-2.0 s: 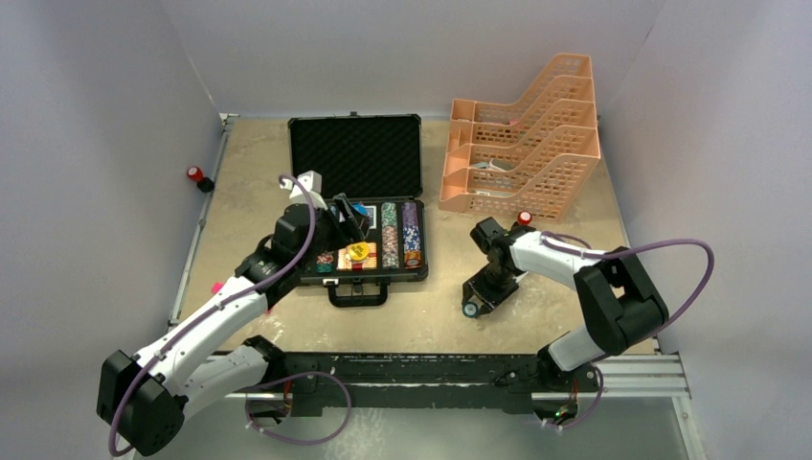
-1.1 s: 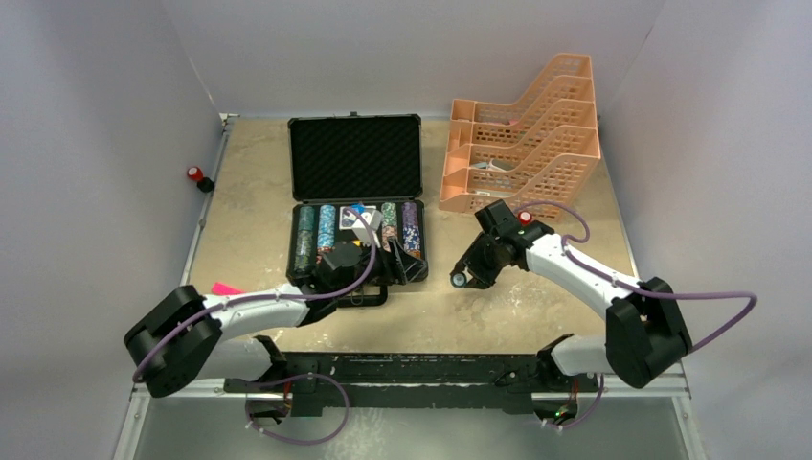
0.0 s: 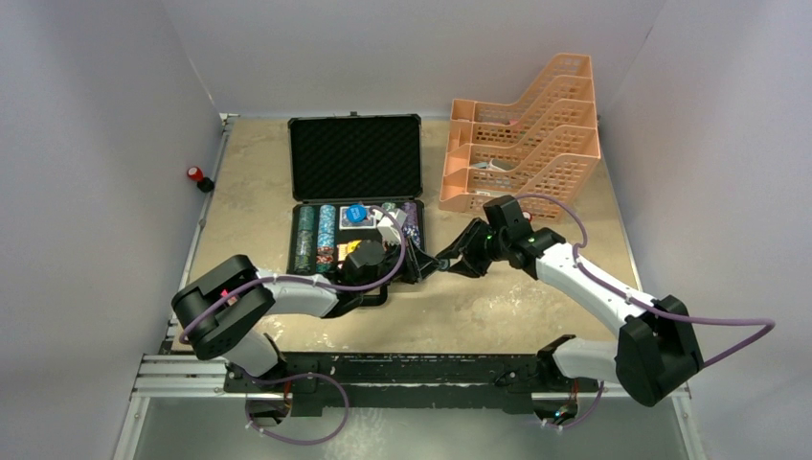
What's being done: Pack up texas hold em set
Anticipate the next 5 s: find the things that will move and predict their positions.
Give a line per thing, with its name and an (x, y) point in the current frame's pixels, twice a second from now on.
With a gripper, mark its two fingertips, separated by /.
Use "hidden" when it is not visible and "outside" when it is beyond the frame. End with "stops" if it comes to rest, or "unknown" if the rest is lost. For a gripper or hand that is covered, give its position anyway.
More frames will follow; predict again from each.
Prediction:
robot's left gripper: (441, 261)/(442, 261) (404, 244)/(406, 243) (321, 248)/(322, 246) (315, 268)/(316, 267) (321, 272)/(322, 270) (320, 269)/(321, 268) (320, 276)/(321, 275) (321, 270)/(322, 268) (321, 266)/(322, 265) (322, 267)/(331, 251) (308, 243)/(324, 225)
robot's right gripper: (438, 258)/(447, 268) (445, 226)/(470, 248) (448, 233)/(473, 255) (453, 241)/(478, 263) (462, 246)/(486, 267) (464, 248)/(488, 269) (465, 250)/(488, 271) (465, 250)/(488, 271) (465, 251)/(489, 272) (465, 250)/(488, 271) (446, 217)/(473, 225)

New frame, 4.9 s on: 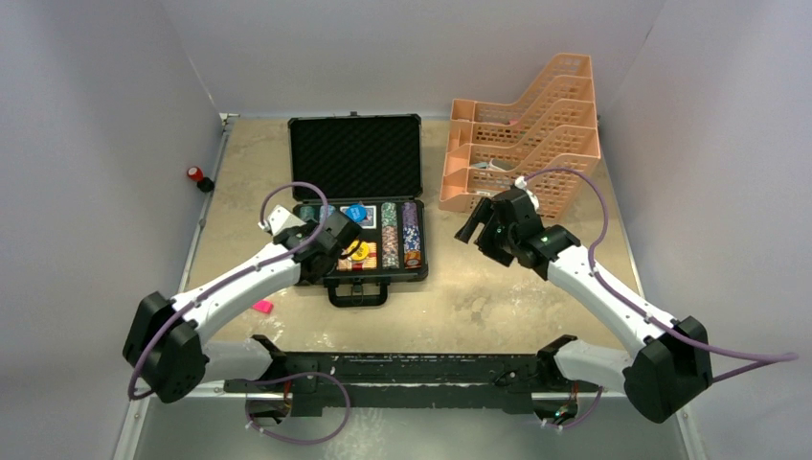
black poker case: (357, 206) (357, 206) (357, 206) (357, 206) (357, 206) (355, 221) (357, 242) stops
robot's left gripper: (316, 260)/(329, 244) (290, 208)/(311, 193) (285, 197)/(308, 184) (280, 197)/(304, 183) (276, 196)/(301, 182) (271, 185)/(298, 172) (279, 160)/(308, 149) (327, 220)/(348, 215) (324, 251)/(335, 248) (312, 249)/(317, 246) (311, 247)/(315, 244)
robot's right gripper: (458, 235)/(483, 250) (424, 160)/(452, 162) (413, 134)/(431, 134) (416, 126)/(426, 125) (421, 125)/(421, 125) (423, 151)/(423, 151) (413, 247)/(431, 230) (395, 274)/(411, 260) (359, 321)/(377, 307) (342, 318)/(359, 306) (340, 317)/(357, 304)

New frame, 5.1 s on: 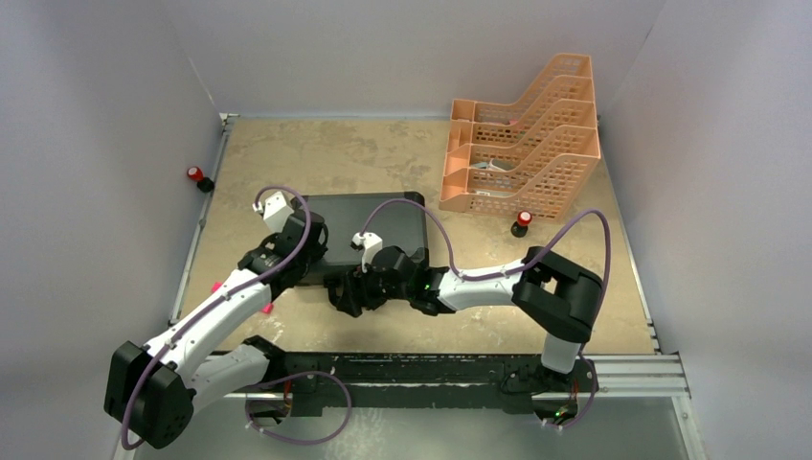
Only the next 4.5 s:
robot's left gripper: (311, 247)/(315, 244) (311, 247)/(316, 244) (301, 249)/(318, 240) (299, 255)/(310, 248) (299, 253)/(303, 250) (302, 255)/(305, 253) (301, 257)/(303, 255) (295, 257)/(299, 254) (263, 226)/(283, 215) (185, 229)/(218, 213)
robot's right gripper: (338, 305)/(356, 293) (336, 291)/(357, 281) (354, 264)/(369, 259) (363, 292)/(371, 290) (358, 292)/(364, 292) (360, 288)/(362, 288) (361, 287)/(362, 286) (361, 285)/(362, 285) (373, 251)/(385, 247) (472, 220)/(505, 221)

